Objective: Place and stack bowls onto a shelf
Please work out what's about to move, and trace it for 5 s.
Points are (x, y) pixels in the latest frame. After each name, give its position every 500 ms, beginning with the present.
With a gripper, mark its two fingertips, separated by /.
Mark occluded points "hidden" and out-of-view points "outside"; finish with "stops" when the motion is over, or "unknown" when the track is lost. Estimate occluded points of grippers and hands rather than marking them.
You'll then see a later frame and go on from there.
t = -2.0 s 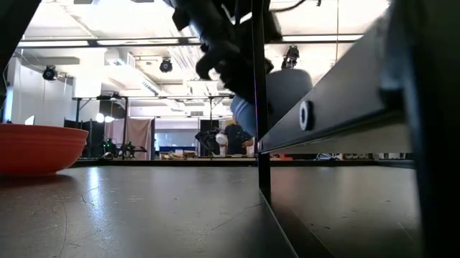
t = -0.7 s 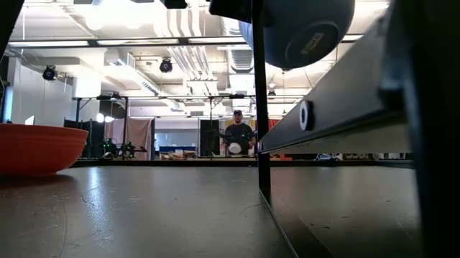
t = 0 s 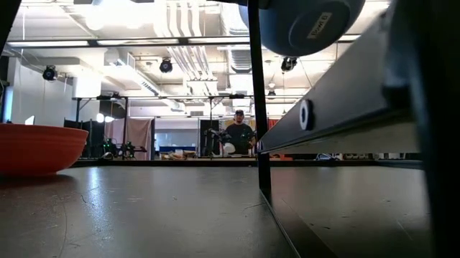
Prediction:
blue bowl: (302, 7) (311, 0) (320, 0) (336, 0) (357, 11) (374, 4) (393, 1) (402, 7) stops
left gripper: (269, 8)/(273, 0) outside outside outside (298, 7)/(305, 0) (265, 38)/(268, 33) (244, 52)/(247, 49) (240, 51)/(244, 49) (224, 56)/(228, 54) (146, 61)/(150, 59) (69, 102)/(63, 97)

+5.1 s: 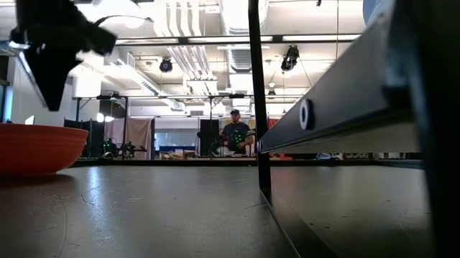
red bowl: (30, 149) (30, 149) (95, 97) (160, 45) (209, 25) (230, 36) (246, 23) (260, 7) (276, 1) (286, 14) (322, 16)
left gripper: (54, 112)/(45, 107) (41, 152)/(30, 145) outside outside outside (196, 30)/(203, 21) (203, 22)/(209, 13) outside outside outside (230, 14)/(234, 11)

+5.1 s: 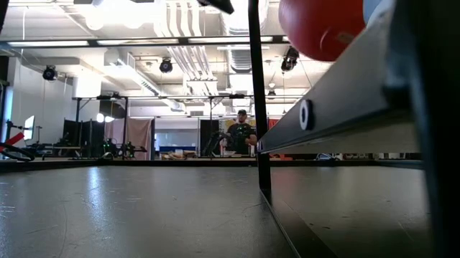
left gripper: (230, 14)/(234, 11) (210, 34)/(214, 31) (195, 57)/(199, 53) (190, 55)/(195, 52) (188, 54)/(193, 51) (185, 54)/(190, 52) (179, 54)/(184, 52) outside outside outside outside

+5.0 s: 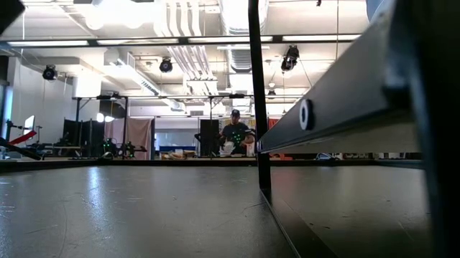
green bowl: hidden hidden (83, 47) (126, 49) (197, 54) (219, 52) (240, 38) (252, 26) (261, 16) (264, 17) (285, 33)
left gripper: outside outside (47, 64)/(54, 50) (92, 63)/(98, 51) (167, 60)/(173, 51) (183, 61)/(190, 53) (202, 53)/(208, 46) (214, 44)/(220, 37) (224, 35)/(229, 28) (233, 25)/(237, 18) (235, 29)/(239, 24)
right gripper: outside outside outside outside outside (292, 9)/(279, 10) outside outside (296, 9)/(289, 2) (296, 15)/(289, 8) (307, 28)/(301, 20)

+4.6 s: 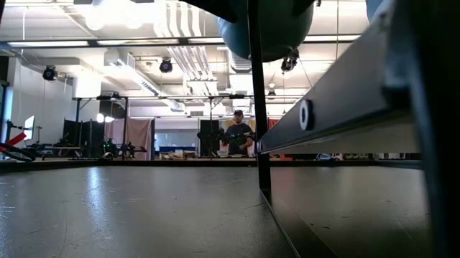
green bowl: (264, 18) (291, 37) (306, 49) hidden hidden hidden hidden hidden hidden hidden hidden
left gripper: (234, 23)/(239, 16) (236, 31)/(239, 26) (230, 40)/(233, 37) (214, 51)/(217, 49) (197, 63)/(201, 60) (187, 69)/(192, 67) (187, 68)/(192, 66) (187, 67)/(191, 65) (186, 69)/(190, 67) (183, 76)/(187, 75) (180, 83)/(184, 82)
right gripper: (295, 17)/(289, 9) (310, 31)/(304, 23) (318, 39)/(313, 32) outside outside outside outside outside outside outside outside

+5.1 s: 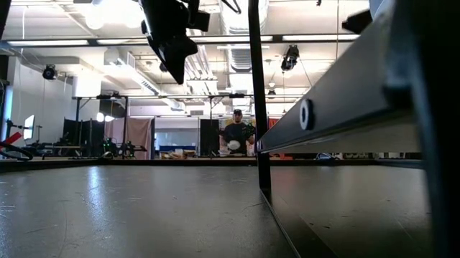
left gripper: (179, 85)/(183, 83) (179, 90)/(183, 89) (179, 96)/(183, 94) (232, 104)/(236, 101) (214, 108)/(217, 105) (191, 100)/(194, 97) (163, 80)/(165, 77) (145, 70)/(146, 66) (136, 69)/(138, 66) (127, 69)/(129, 65) (127, 71)/(128, 68)

